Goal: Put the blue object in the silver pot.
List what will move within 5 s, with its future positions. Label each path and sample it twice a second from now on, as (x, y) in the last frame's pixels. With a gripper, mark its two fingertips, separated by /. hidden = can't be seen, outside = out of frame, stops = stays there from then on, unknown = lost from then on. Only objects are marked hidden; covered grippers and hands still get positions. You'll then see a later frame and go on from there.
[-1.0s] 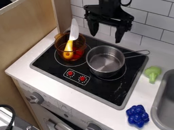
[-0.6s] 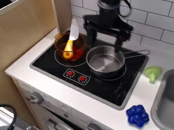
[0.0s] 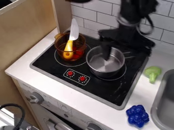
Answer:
blue toy berry cluster: (138, 116) (138, 116) (138, 116) (138, 116) (138, 116) (138, 116) (136, 115) (134, 113) (133, 112) (131, 106) (131, 99)
black robot gripper: (106, 60)/(136, 67) (116, 73)/(146, 81) (118, 82)/(148, 92) (121, 92)/(151, 103) (120, 99)/(150, 110) (119, 104)/(147, 117) (118, 106)/(146, 119) (118, 108)/(145, 121) (118, 110)/(144, 122) (117, 106)/(144, 118) (116, 99)/(143, 111)

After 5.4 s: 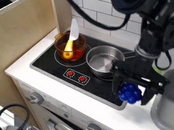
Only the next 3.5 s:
blue toy berry cluster: (130, 93) (113, 64) (97, 34) (98, 40) (100, 46) (101, 51) (102, 59) (102, 59)
black robot gripper: (115, 93)/(143, 105) (100, 63)/(125, 73) (85, 33)/(107, 42) (87, 39)/(109, 47) (90, 45)/(110, 52) (90, 48)/(109, 57) (86, 47)/(107, 56) (74, 36)/(94, 44)

